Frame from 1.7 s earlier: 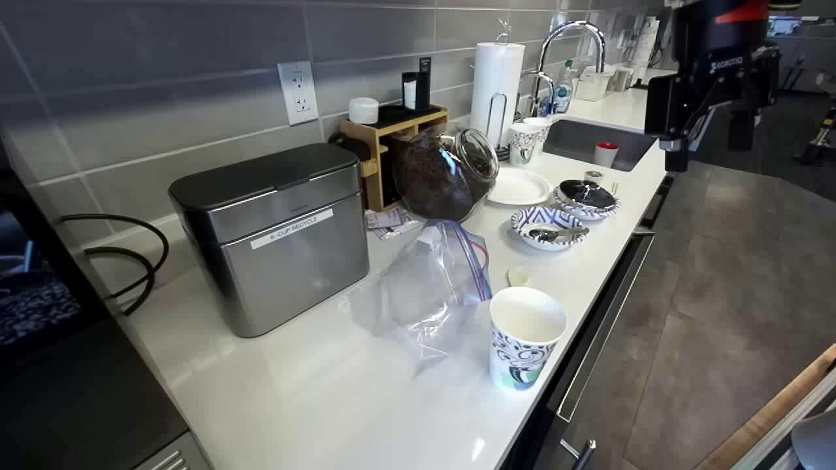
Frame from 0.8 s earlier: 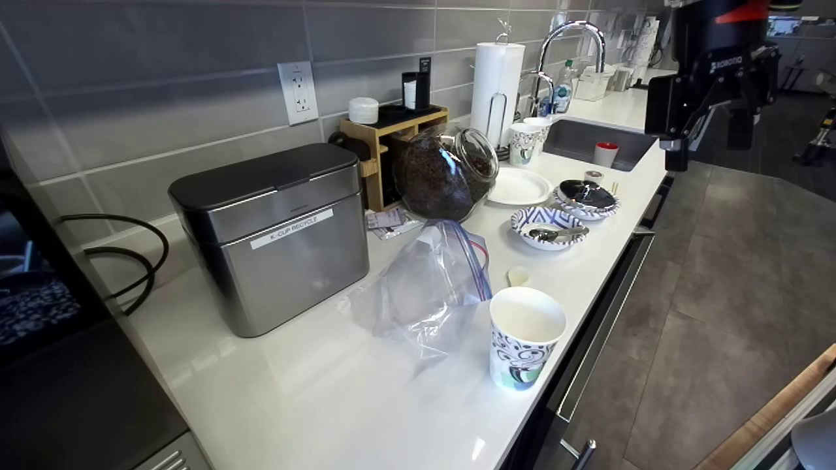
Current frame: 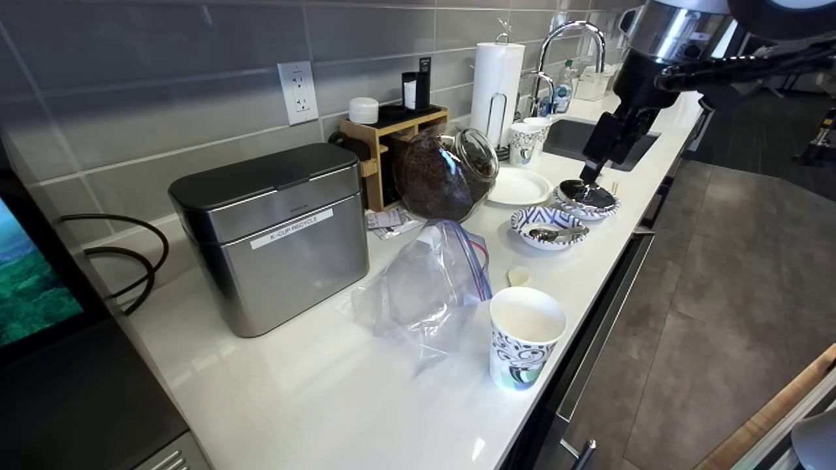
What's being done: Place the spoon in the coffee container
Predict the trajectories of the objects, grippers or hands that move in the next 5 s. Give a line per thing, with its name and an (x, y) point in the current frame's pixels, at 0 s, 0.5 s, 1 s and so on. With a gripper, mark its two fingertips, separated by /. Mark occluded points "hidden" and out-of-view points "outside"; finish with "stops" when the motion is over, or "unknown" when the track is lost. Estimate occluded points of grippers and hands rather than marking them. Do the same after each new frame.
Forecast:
gripper: (614, 161)/(587, 180) (597, 177)/(584, 194) (592, 178)/(584, 197) (590, 188)/(594, 211) (588, 210)/(596, 234) (582, 209)/(588, 233) (569, 209)/(574, 233) (560, 212)/(566, 235) (561, 215)/(566, 237) (559, 219)/(564, 237) (557, 226)/(560, 236)

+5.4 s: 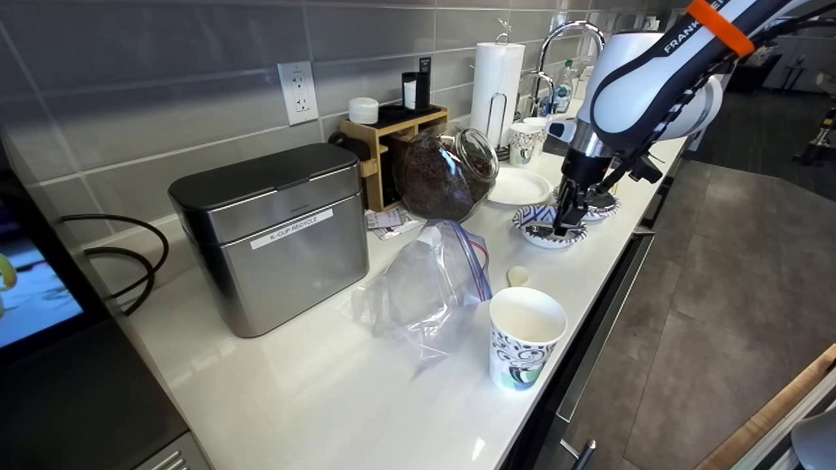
gripper: (556, 228)/(558, 234) (556, 223)/(557, 229) (555, 219)/(556, 226) (558, 216)/(557, 222) (563, 208)/(564, 228) (569, 211)/(572, 235) (573, 214)/(576, 237) (575, 212)/(576, 235) (571, 210)/(571, 231) (567, 214)/(567, 234) (560, 216)/(561, 236)

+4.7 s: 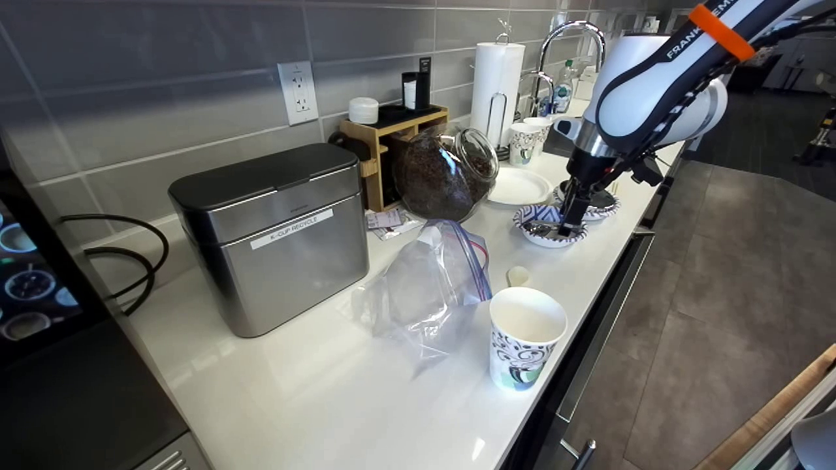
metal scoop spoon: (551, 230) (553, 230) (553, 228) (549, 214) (546, 191) (539, 159) (533, 153) (523, 152) (506, 156) (495, 156) (484, 158)
gripper: (562, 215)/(562, 234) (560, 219)/(560, 237) (556, 228)/(556, 234) (552, 217)/(552, 218) (551, 196)/(550, 196) (544, 164)/(544, 164) (534, 155)/(534, 155) (527, 159)/(526, 159) (509, 161)/(509, 161) (498, 159)/(497, 160) (487, 164)/(486, 164)

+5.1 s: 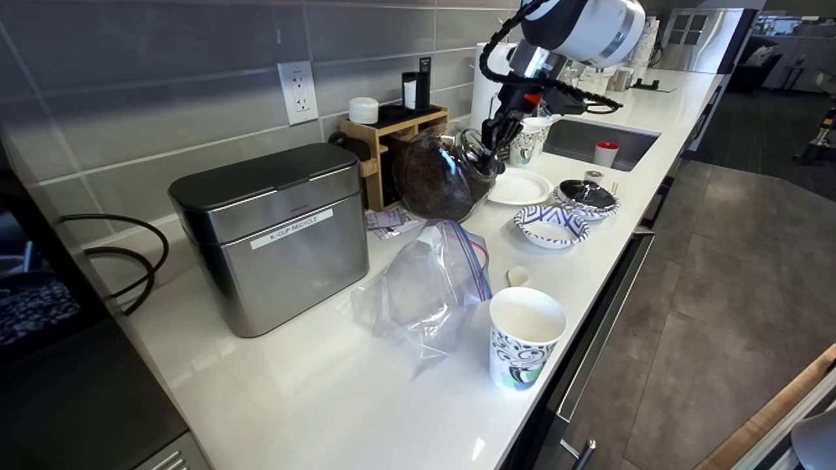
metal scoop spoon: (481, 158) (474, 158) (467, 158) (465, 159) stops
gripper: (484, 164)/(484, 164) (477, 163)/(476, 163) (470, 164)/(470, 164) (468, 164)/(467, 164) (466, 164)/(466, 164) (466, 164)/(466, 164) (475, 164)/(463, 163) (466, 158)/(466, 158) (478, 163)/(478, 163) (502, 154)/(500, 154) (546, 141)/(536, 149)

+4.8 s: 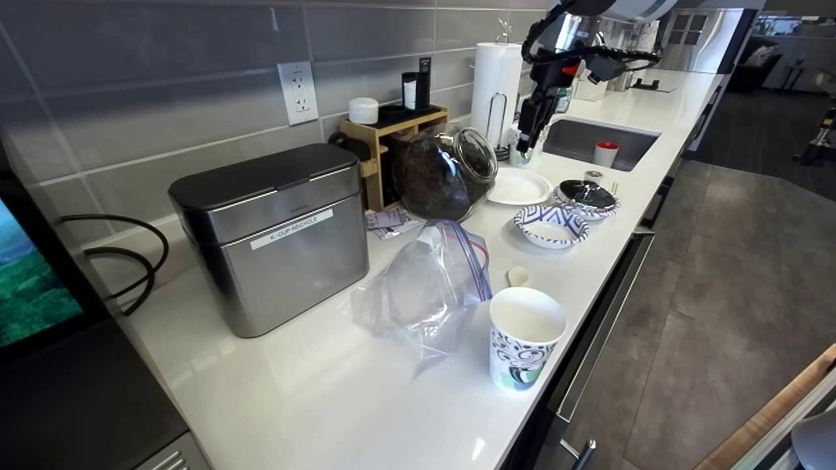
round shiny metal lid: (585, 196) (585, 196) (585, 196) (585, 196) (585, 196) (585, 196) (585, 196) (586, 196) (585, 192) (581, 186) (578, 179)
gripper: (529, 146)/(522, 151) (561, 138)/(548, 153) (587, 160)/(569, 175) (594, 164)/(575, 179) (601, 175)/(584, 187) (602, 177)/(586, 189) (601, 181)/(586, 192) (602, 184)/(591, 192) (600, 181)/(588, 190) (588, 186)/(582, 192) (584, 176)/(578, 181)

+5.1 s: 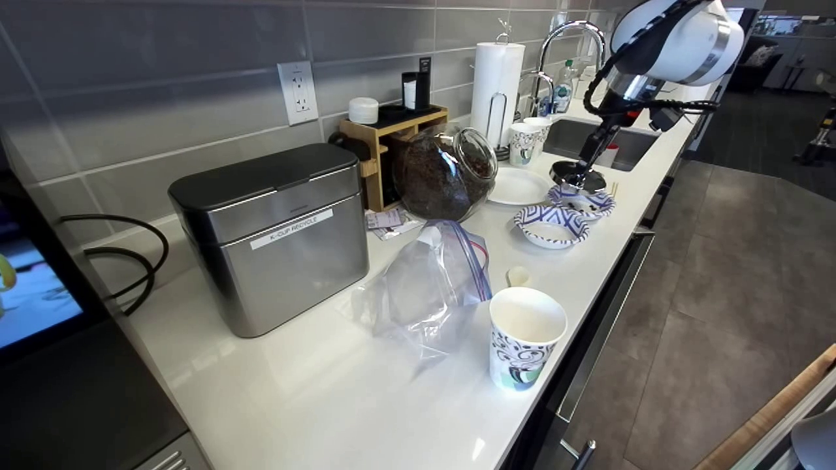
round shiny metal lid: (577, 178) (558, 149) (528, 140) (503, 139) (492, 140) (487, 144) (482, 148) (478, 151) stops
gripper: (584, 168)/(578, 173) (568, 139)/(562, 145) (537, 127)/(531, 133) (511, 128)/(504, 134) (502, 127)/(495, 132) (499, 133)/(492, 138) (495, 138)/(487, 143) (489, 141)/(480, 146) (488, 143)/(480, 148) (492, 150)/(477, 159) (500, 147)/(484, 158)

